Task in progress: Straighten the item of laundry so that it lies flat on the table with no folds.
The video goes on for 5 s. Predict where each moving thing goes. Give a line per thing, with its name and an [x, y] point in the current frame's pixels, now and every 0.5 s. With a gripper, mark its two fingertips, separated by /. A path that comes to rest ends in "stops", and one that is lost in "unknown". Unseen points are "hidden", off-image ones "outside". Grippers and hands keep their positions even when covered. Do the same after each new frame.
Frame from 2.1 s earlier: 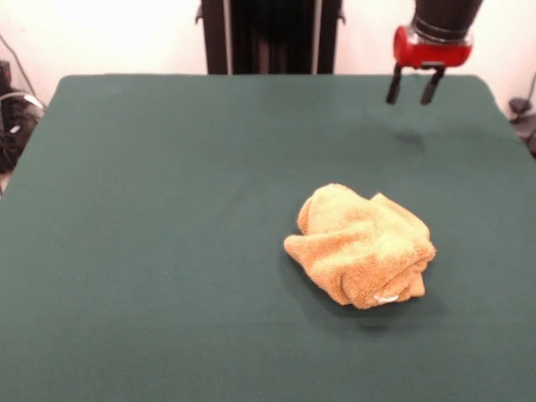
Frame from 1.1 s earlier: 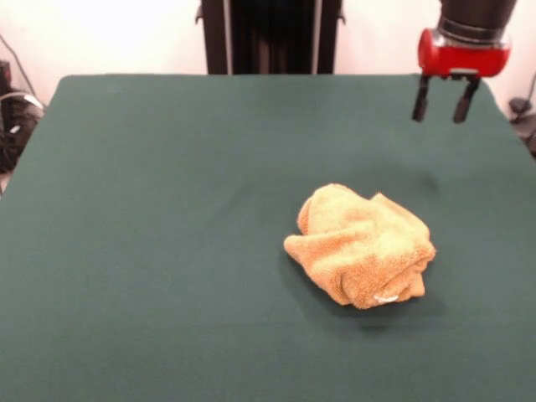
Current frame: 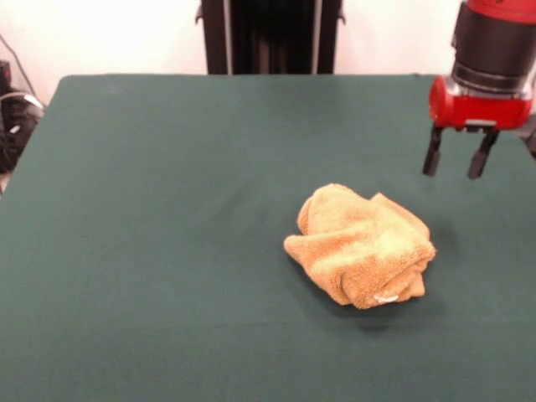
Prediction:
orange towel: [363, 245] [363, 245] [363, 245] [361, 246] [357, 248] [352, 251] [346, 254] [343, 258] [340, 263] [334, 266] [331, 269]
gripper: [467, 178]/[435, 176] [452, 197]/[420, 195] [444, 222]/[410, 219] [458, 233]/[422, 230] [448, 245]/[410, 241] [435, 248]/[395, 243] [414, 249]/[375, 243] [406, 268]/[368, 262] [395, 281]/[357, 276] [354, 294]/[314, 287] [316, 307]/[275, 299]

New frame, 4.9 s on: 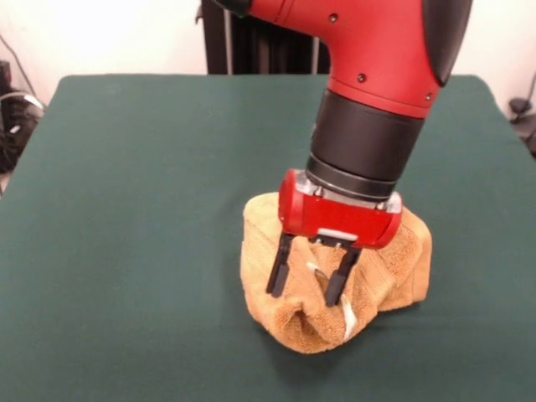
orange towel: [332, 268] [330, 271] [330, 272] [330, 272] [328, 270] [324, 263] [267, 263] [247, 262] [244, 250] [235, 226] [223, 211]
gripper: [327, 301]/[286, 293] [314, 313]/[274, 305] [314, 315]/[274, 307] [295, 311]/[293, 311] [295, 311]/[293, 311] [286, 269]/[284, 269] [227, 216]/[225, 215] [215, 198]/[213, 197] [218, 176]/[216, 176] [222, 140]/[220, 140] [218, 115]/[216, 114]

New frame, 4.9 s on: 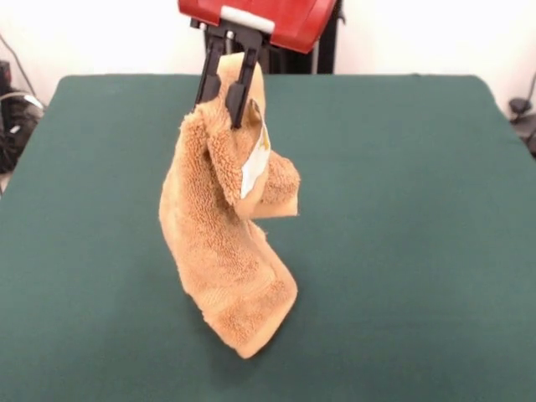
orange towel: [228, 214] [203, 198] [156, 198] [138, 209] [149, 250] [180, 260] [207, 265] [258, 255] [335, 237] [376, 232] [388, 256]
gripper: [220, 120]/[218, 119] [189, 98]/[187, 97] [130, 94]/[128, 93] [121, 110]/[119, 110] [174, 152]/[172, 152] [263, 190]/[261, 190] [295, 189]/[293, 189] [342, 170]/[340, 169] [439, 154]/[437, 153] [470, 155]/[434, 150] [465, 159]/[421, 154]

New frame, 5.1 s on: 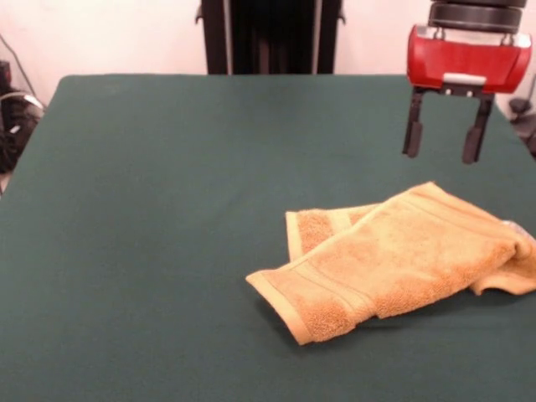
gripper: [462, 159]/[418, 154] [451, 166]/[408, 159] [420, 187]/[380, 180] [374, 209]/[338, 200] [304, 219]/[270, 208] [304, 222]/[270, 211] [330, 227]/[295, 217] [337, 224]/[303, 215] [339, 215]/[306, 206] [339, 214]/[306, 205] [327, 214]/[295, 205]

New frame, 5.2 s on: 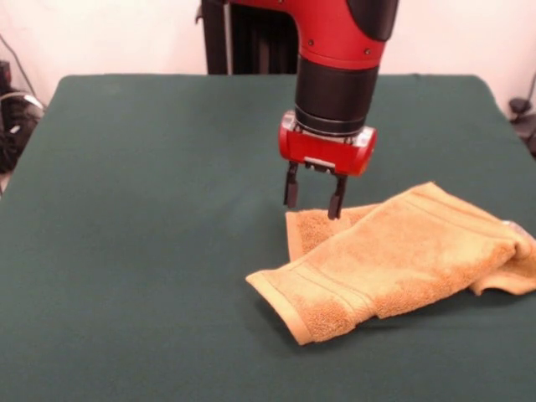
orange towel: [390, 260] [390, 260] [390, 260] [390, 260] [389, 260] [389, 260] [388, 260] [360, 247] [318, 233] [263, 223] [203, 207]
gripper: [327, 215]/[296, 205] [326, 222]/[296, 213] [327, 225]/[297, 216] [325, 225]/[298, 217] [312, 221]/[312, 221] [312, 221]/[312, 221] [312, 220]/[312, 220] [286, 202]/[286, 202] [246, 183]/[246, 183] [194, 172]/[194, 172] [142, 146]/[142, 146]

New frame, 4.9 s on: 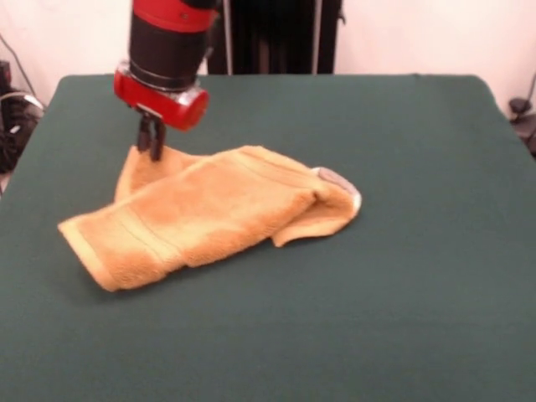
orange towel: [209, 212] [178, 188] stops
gripper: [152, 156]/[152, 156] [132, 127]/[132, 127] [150, 139]/[126, 126] [146, 142]/[121, 129] [155, 142]/[130, 128] [168, 148]/[143, 136] [173, 149]/[147, 137] [190, 152]/[164, 140] [219, 154]/[193, 144] [241, 150]/[216, 141] [260, 147]/[234, 139]

